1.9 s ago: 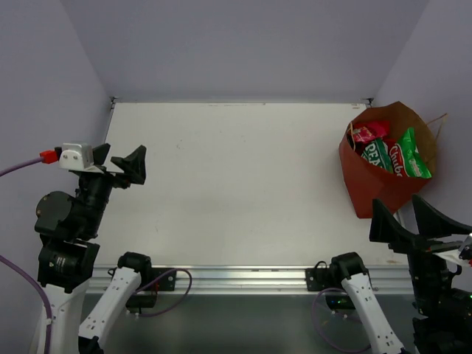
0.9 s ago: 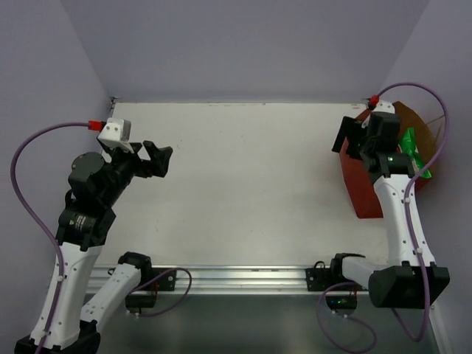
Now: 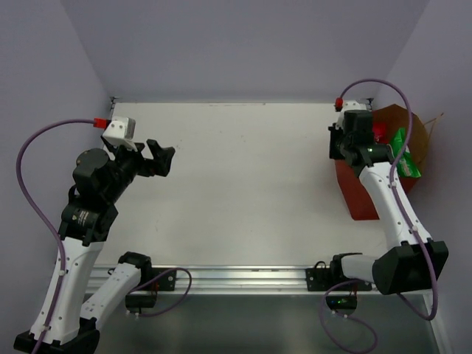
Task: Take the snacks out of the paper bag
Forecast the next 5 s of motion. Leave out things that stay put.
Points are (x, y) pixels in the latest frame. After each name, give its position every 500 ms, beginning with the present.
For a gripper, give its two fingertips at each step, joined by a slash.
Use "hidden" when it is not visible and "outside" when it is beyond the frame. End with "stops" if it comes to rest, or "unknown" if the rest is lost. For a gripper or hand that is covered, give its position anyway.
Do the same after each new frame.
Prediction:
red-brown paper bag: (379, 160) (323, 175) (310, 178) (310, 178) (310, 178) (310, 178) (303, 176) (300, 173) stops
small pink packet 1: hidden hidden (282, 159) (284, 158) (284, 158) (284, 158) (276, 163) (270, 168) stops
small pink packet 3: (375, 133) (318, 145) (296, 151) (297, 150) (297, 150) (297, 150) (289, 153) (283, 155) hidden hidden hidden
teal snack pouch: hidden hidden (275, 178) (275, 178) (275, 178) (275, 178) (274, 186) (273, 193) stops
light green Chuba chips bag: (399, 157) (340, 171) (329, 178) (330, 178) (330, 178) (330, 178) (321, 174) (314, 172) (312, 174) stops
dark green chips bag: hidden hidden (302, 183) (302, 183) (302, 183) (302, 183) (298, 186) (296, 189) stops
red fruit candy bag 1: hidden hidden hidden (310, 166) (310, 166) (310, 166) (301, 166) (295, 167) hidden hidden hidden
red fruit candy bag 2: (372, 131) (314, 144) (295, 150) (296, 148) (296, 148) (296, 148) (287, 149) (281, 150) (279, 153) stops
robot's left gripper: (145, 144)/(174, 149) (143, 145)/(172, 150) (143, 141)/(172, 146) (148, 142)/(176, 148) (148, 142)/(176, 149) (156, 143)/(183, 150) (168, 136)/(192, 143) (222, 131)/(245, 141) (267, 156)/(285, 163) (269, 159)/(278, 162) (268, 156)/(268, 156)
robot's right gripper: (333, 149)/(333, 149) (275, 170)/(275, 170) (288, 148)/(312, 142) (347, 141)/(367, 146) (343, 153)/(352, 156) (345, 154)/(350, 155) (339, 146)/(339, 146) (328, 136)/(328, 136) stops

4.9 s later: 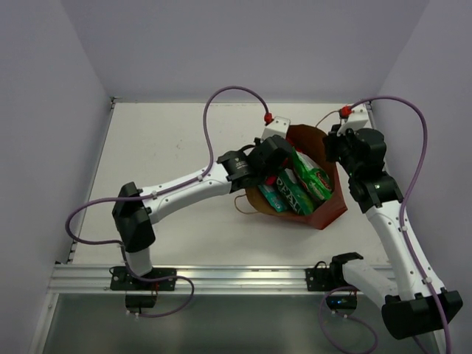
small pink packet 1: (271, 170) hidden (172, 152) hidden (253, 144) (253, 144) (253, 144) (253, 144) hidden hidden (253, 144)
small pink packet 2: (270, 175) (269, 172) (269, 172) (269, 172) hidden hidden (223, 122) hidden hidden (165, 162) (165, 162)
robot's left gripper: (271, 158)/(271, 158) (191, 122)/(191, 122) (162, 149)/(171, 150) (228, 140)/(252, 152) (260, 175)/(275, 192) (270, 182)/(270, 182) (224, 143)/(224, 143) (165, 158)/(165, 158) (180, 140)/(206, 140) (261, 152)/(278, 157) (275, 157)/(287, 160)

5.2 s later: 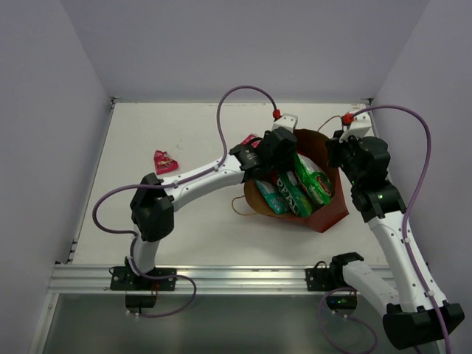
small pink packet 3: hidden hidden hidden (191, 144) (194, 168) hidden (194, 169) stops
teal snack pouch: (271, 197) (271, 197) (271, 197) (271, 198) (271, 198) (270, 200) hidden hidden hidden (274, 188) (180, 113)
light green Chuba chips bag: (313, 179) (313, 179) (313, 179) (312, 179) (312, 179) (307, 181) (305, 182) stops
robot's left gripper: (275, 155)/(288, 159) (281, 157)/(281, 157) (270, 136)/(270, 136) (193, 132)/(193, 132) (185, 136)/(210, 141) (250, 150)/(253, 182) (268, 188)/(258, 211) (269, 200)/(262, 213) (270, 202)/(270, 202) (262, 169)/(262, 169) (194, 103)/(194, 103)
robot's right gripper: (327, 142)/(327, 142) (326, 142)/(326, 142) (327, 142)/(327, 142) (327, 142)/(327, 142) (326, 142)/(326, 142) (319, 144)/(319, 144) (315, 145)/(315, 145) (314, 145)/(314, 145) (315, 145)/(315, 145) (318, 145)/(318, 145) (320, 145)/(320, 145)

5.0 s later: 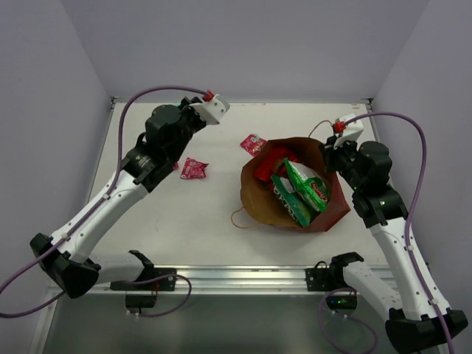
teal snack pouch: (179, 112) hidden (173, 130) stops
light green Chuba chips bag: (306, 185) (306, 185) (306, 185) (308, 185) (308, 186) (307, 182) (258, 128) (209, 95) (216, 113) (234, 138) (235, 139)
robot's left gripper: (194, 103)/(194, 103) (179, 117)/(184, 121) (209, 110)/(236, 125) (268, 169)/(292, 181) (287, 164)/(312, 170) (301, 170)/(302, 170) (266, 108)/(266, 108) (180, 78)/(181, 78) (211, 102)/(212, 102) (195, 120)/(219, 119) (252, 147)/(278, 156)

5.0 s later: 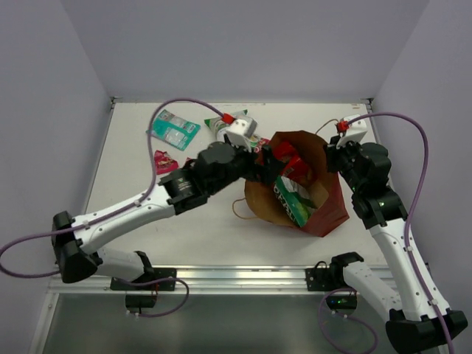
red-brown paper bag: (296, 184) (296, 185) (295, 186) (289, 188) (288, 189) (288, 189) (288, 188) (288, 190) stops
dark green chips bag: (294, 201) (295, 201) (294, 197) (278, 154) (194, 134) (141, 146) (136, 167) stops
red fruit candy bag 1: (294, 175) (294, 176) (291, 178) (285, 184) stops
red fruit candy bag 2: (278, 160) (277, 161) (276, 163) (272, 165) (271, 166) (270, 165) (270, 165) (267, 168) (267, 168) hidden hidden
robot's left gripper: (258, 154)/(283, 163) (279, 184)/(303, 192) (288, 187)/(288, 187) (273, 133)/(273, 133) (165, 91)/(165, 91) (108, 127)/(108, 127) (105, 164)/(127, 148) (150, 132)/(178, 134) (267, 168)/(287, 190) (273, 167)/(290, 182) (279, 177)/(283, 181)
robot's right gripper: (324, 145)/(324, 145) (323, 146)/(323, 146) (324, 146)/(324, 146) (324, 148)/(324, 148) (326, 147)/(326, 147) (326, 147)/(326, 147) (322, 148)/(322, 148) (316, 145)/(316, 145) (314, 146)/(314, 146) stops

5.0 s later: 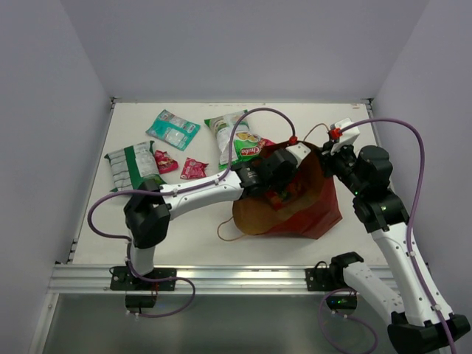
red-brown paper bag: (287, 192) (289, 190) (296, 189) (296, 189) (296, 189) (296, 190) (297, 189) (298, 189) (295, 184) (301, 173) (302, 173)
red fruit candy bag 1: (284, 186) (275, 171) (242, 135) (211, 191) (210, 210) (210, 215) stops
red fruit candy bag 2: hidden hidden (279, 170) (279, 170) (279, 170) hidden hidden hidden (282, 164) (253, 115) hidden
robot's left gripper: (278, 176)/(284, 182) (284, 167)/(284, 167) (206, 108)/(206, 108) (210, 191)/(210, 191) (221, 159)/(246, 170) (276, 178)/(297, 193) (262, 162)/(285, 174) (273, 166)/(284, 171) (279, 162)/(279, 162) (231, 110)/(231, 110) (174, 157)/(174, 157)
robot's right gripper: (315, 149)/(315, 149) (317, 148)/(317, 148) (323, 146)/(323, 146) (325, 145)/(325, 145) (324, 145)/(324, 145) (325, 145)/(325, 145) (325, 146)/(325, 146) (323, 148)/(323, 148) (323, 146)/(323, 146) (327, 145)/(327, 145) (332, 144)/(332, 144)

